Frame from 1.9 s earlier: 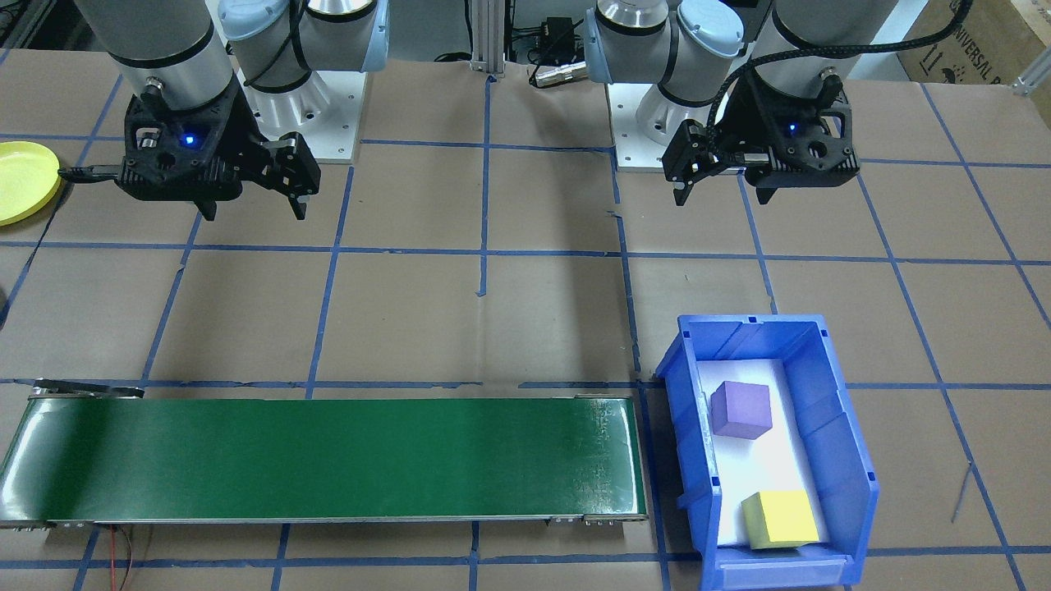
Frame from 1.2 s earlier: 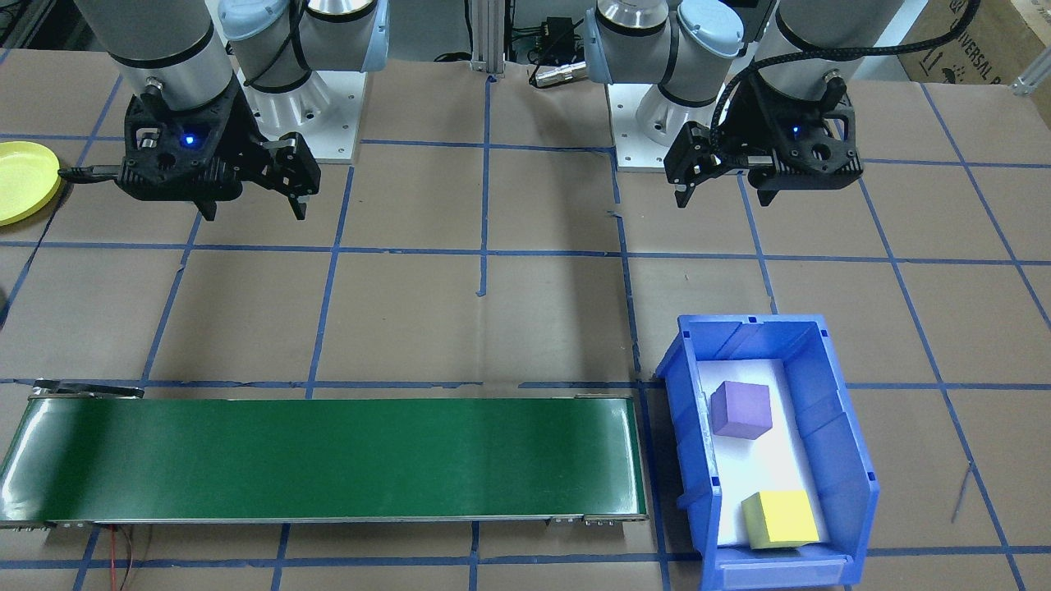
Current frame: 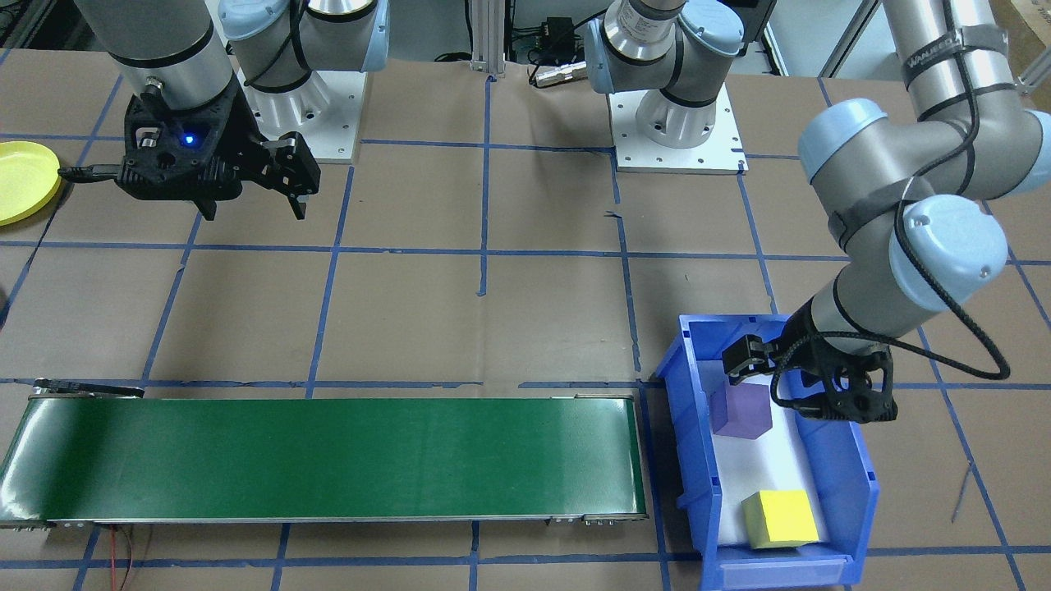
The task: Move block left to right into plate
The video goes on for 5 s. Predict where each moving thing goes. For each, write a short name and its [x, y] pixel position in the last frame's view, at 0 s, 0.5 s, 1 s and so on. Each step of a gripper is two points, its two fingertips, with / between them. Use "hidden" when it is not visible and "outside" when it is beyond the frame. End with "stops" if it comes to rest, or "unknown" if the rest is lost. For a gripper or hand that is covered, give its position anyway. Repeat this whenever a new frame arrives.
purple block: [741, 409] [741, 409] [741, 409] [741, 409] [741, 409] [728, 411] [708, 414] [664, 426] [604, 444] [587, 446] [566, 447]
robot's left gripper: [803, 379]/[735, 377] [797, 410]/[731, 408] [788, 413]/[724, 411] [770, 413]/[714, 411] [748, 415]/[724, 413] [766, 414]/[743, 412] [760, 400]/[740, 399] [662, 425]/[642, 424] [618, 441]/[594, 439] [631, 439]/[561, 431] [665, 431]/[590, 422]

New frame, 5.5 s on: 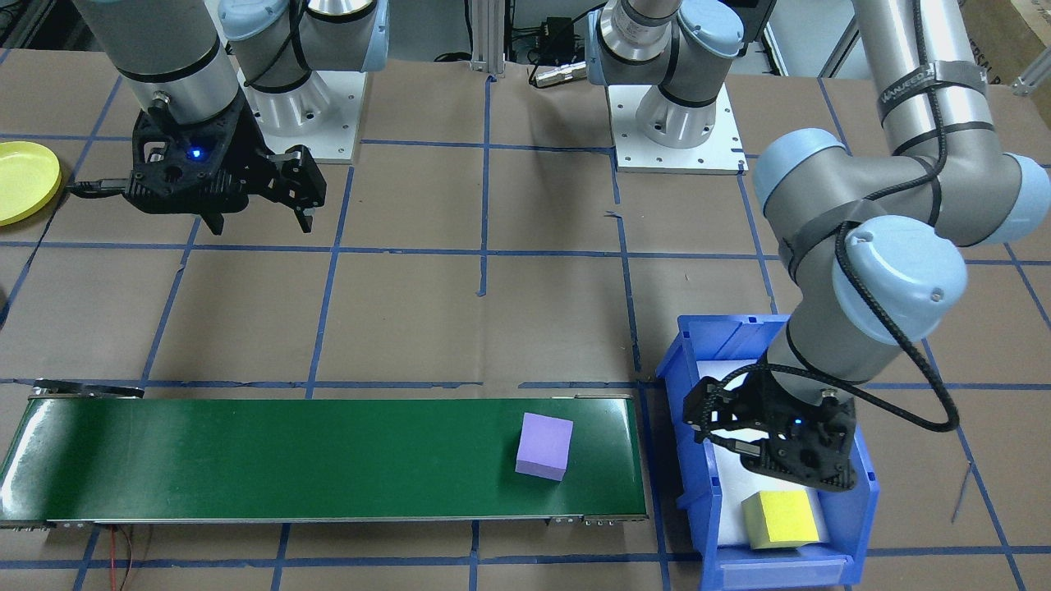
purple block: [544, 447] [515, 447] [487, 447] [461, 447] [434, 447] [407, 447] [379, 448] [361, 454] [344, 460] hidden hidden
yellow block: [780, 519] [780, 519] [780, 519] [780, 519] [780, 519] [780, 519] [780, 519] [725, 487] [667, 454] [630, 449] [600, 452]
robot's left gripper: [781, 456]/[703, 437] [860, 484]/[789, 440] [843, 512]/[800, 445] [850, 548]/[819, 475] [813, 563]/[790, 490] [773, 547]/[761, 498] [780, 535]/[771, 500] [781, 511]/[766, 475] [674, 463]/[667, 427] [608, 484]/[605, 428] [602, 489]/[598, 419]
robot's right gripper: [306, 226]/[224, 228] [312, 266]/[233, 269] [336, 365]/[262, 368] [361, 437]/[294, 432] [373, 454]/[312, 441] [375, 454]/[318, 435] [378, 452]/[322, 432] [380, 454]/[325, 434] [365, 455]/[347, 450] [268, 461]/[247, 460] [104, 413]/[79, 415]

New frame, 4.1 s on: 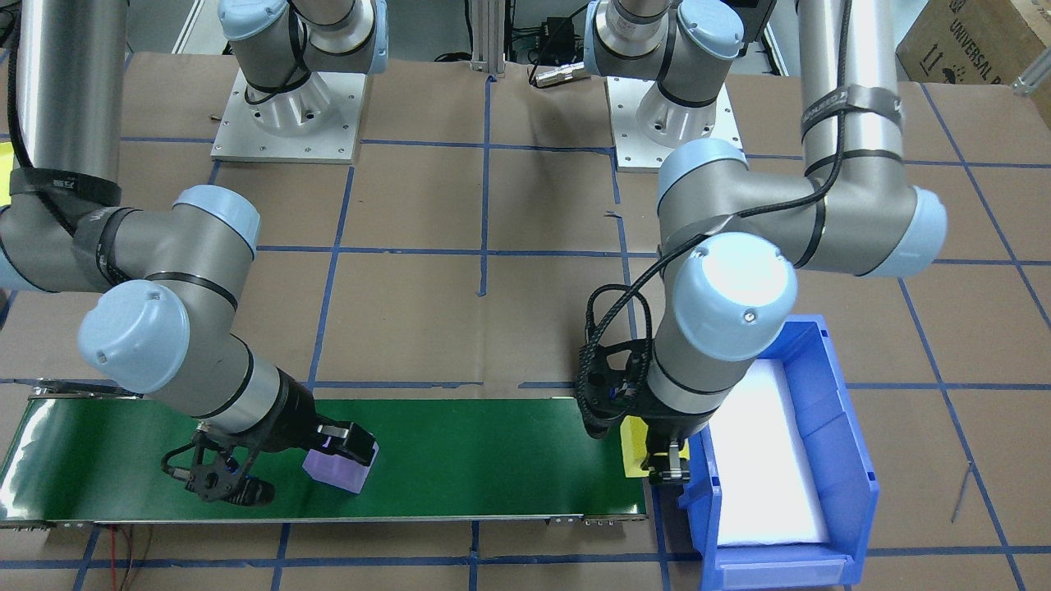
yellow block: [654, 447] [623, 450] [593, 452] [563, 455] [536, 455] [509, 455] [482, 455] [455, 455] [430, 455] [405, 455] [379, 455]
robot's left gripper: [651, 464]/[646, 429] [605, 491]/[601, 422] [603, 484]/[599, 414] [624, 404]/[611, 333] [660, 302]/[626, 241] [703, 259]/[632, 224] [759, 235]/[675, 220] [762, 210]/[680, 211] stops
robot's right gripper: [356, 457]/[338, 453] [230, 455]/[208, 455] [57, 399]/[31, 402] outside outside outside outside [10, 295]/outside [141, 317]/[66, 310] [227, 326]/[155, 317] [252, 366]/[188, 354]

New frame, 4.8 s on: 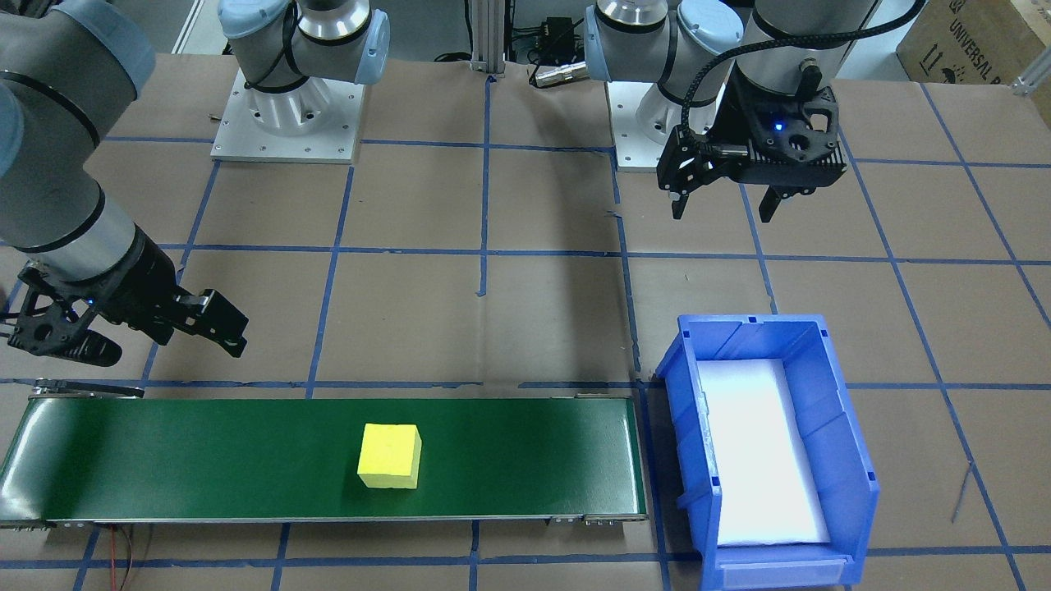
yellow block: [389, 455] [363, 455] [338, 456] [308, 454] [265, 446] [223, 438] [176, 415] [113, 343] [50, 271] [0, 209] [1, 187]
robot's right gripper: [240, 348]/[173, 337] [266, 396]/[207, 383] [293, 419]/[235, 408] [311, 425]/[255, 417] [314, 446]/[264, 440] [283, 456]/[260, 456] [192, 399]/[161, 402] [53, 319]/[23, 321] outside outside [6, 179]/outside

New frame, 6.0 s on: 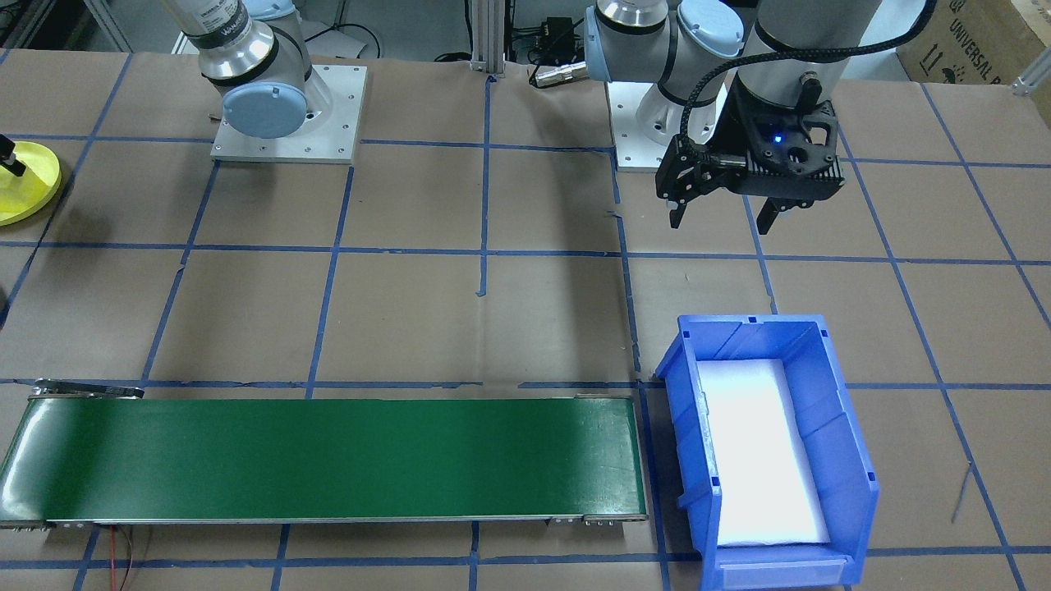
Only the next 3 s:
robot's right gripper: [21, 175]/outside outside [32, 242]/outside [135, 251]/[57, 240] [289, 234]/[208, 221] [320, 227]/[240, 217] [315, 229]/[235, 220]

